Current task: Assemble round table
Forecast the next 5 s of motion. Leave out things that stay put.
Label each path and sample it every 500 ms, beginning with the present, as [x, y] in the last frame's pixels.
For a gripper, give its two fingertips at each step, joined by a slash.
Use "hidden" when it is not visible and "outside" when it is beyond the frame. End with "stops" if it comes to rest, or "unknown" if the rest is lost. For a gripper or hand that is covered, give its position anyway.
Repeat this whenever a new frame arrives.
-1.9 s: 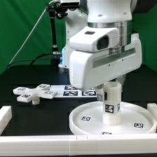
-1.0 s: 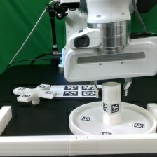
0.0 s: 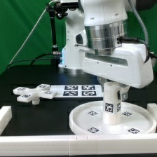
gripper: [109, 94]/[121, 98] [105, 91]/[127, 96] [99, 84]/[124, 86] [99, 82]/[125, 83] [74, 78]/[99, 75] [67, 79]/[93, 76] [64, 81]/[89, 78] [35, 84]/[59, 80] [33, 84]/[57, 80] [22, 85]/[45, 81] [21, 89]/[44, 85]

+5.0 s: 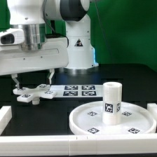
white cross-shaped table base: [35, 94] [35, 94] [35, 94] [35, 94] [35, 94] [38, 92] [52, 83] [72, 72] [89, 65] [96, 66] [107, 68]
gripper: [21, 89]/[44, 85] [22, 91]/[45, 88] [22, 92]/[45, 88] [22, 95]/[44, 90] [23, 96]/[45, 91] [27, 95]/[42, 92] [35, 91]/[50, 88] [65, 71]/[83, 67] [73, 68]/[91, 64] [91, 68]/[109, 64] [94, 67]/[113, 63]

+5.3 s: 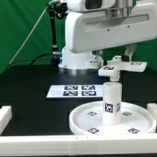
white cross-shaped table base: [116, 67] [112, 73] [112, 77] [111, 80] [110, 80] [110, 80] [112, 80] [113, 80] [114, 80] [113, 80] [112, 81]
white cylindrical table leg: [112, 104] [111, 104] [111, 103] [110, 103] [109, 104] [109, 104] [110, 104] [112, 104] stops
white round tabletop: [113, 121] [112, 121] [111, 120] [110, 120] [109, 121] [110, 121] [111, 121] [113, 121] stops
gripper: [105, 68]/[123, 64] [102, 74]/[120, 70] [102, 79]/[120, 74] [101, 82]/[118, 78] [100, 82]/[118, 78] [100, 82]/[118, 78] [101, 80]/[121, 80] [105, 79]/[122, 81] [109, 78]/[119, 82] [113, 78]/[113, 83] [114, 78]/[112, 83]

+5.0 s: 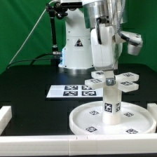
gripper: [114, 78]/[112, 83] [119, 67]/[118, 73] [116, 70]/[126, 74] [112, 71]/[135, 72] [106, 73]/[137, 69] [106, 73]/[135, 68] [107, 76]/[126, 69] [108, 77]/[117, 69] [109, 81]/[114, 72] [110, 86]/[114, 77] [109, 86]/[113, 79]

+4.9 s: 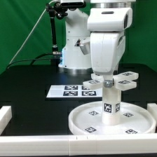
white cross-shaped table base: [111, 81] [111, 81] [114, 82] [114, 82] [114, 82] [114, 83] [114, 83] [113, 83] stops
gripper: [109, 87]/[114, 78] [108, 85]/[114, 79] [105, 84]/[121, 81] [104, 84]/[123, 82] [105, 83]/[124, 84] [107, 82]/[122, 85] [110, 81]/[118, 85] [114, 81]/[114, 86] [114, 77]/[113, 83] [115, 68]/[116, 73] [111, 68]/[130, 71]

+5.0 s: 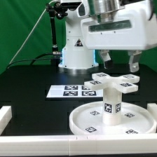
white round tabletop: [113, 121] [113, 121] [113, 121] [113, 121] [113, 121] [113, 121] [113, 121] [113, 121] [112, 121] [112, 121] [110, 120]
gripper: [111, 68]/[130, 71] [108, 70]/[134, 70] [103, 72]/[134, 68] [103, 73]/[129, 67] [104, 75]/[117, 68] [105, 77]/[111, 70] [112, 81]/[115, 73] [111, 85]/[114, 76] [111, 85]/[113, 79] [109, 85]/[115, 79] [102, 84]/[117, 79]

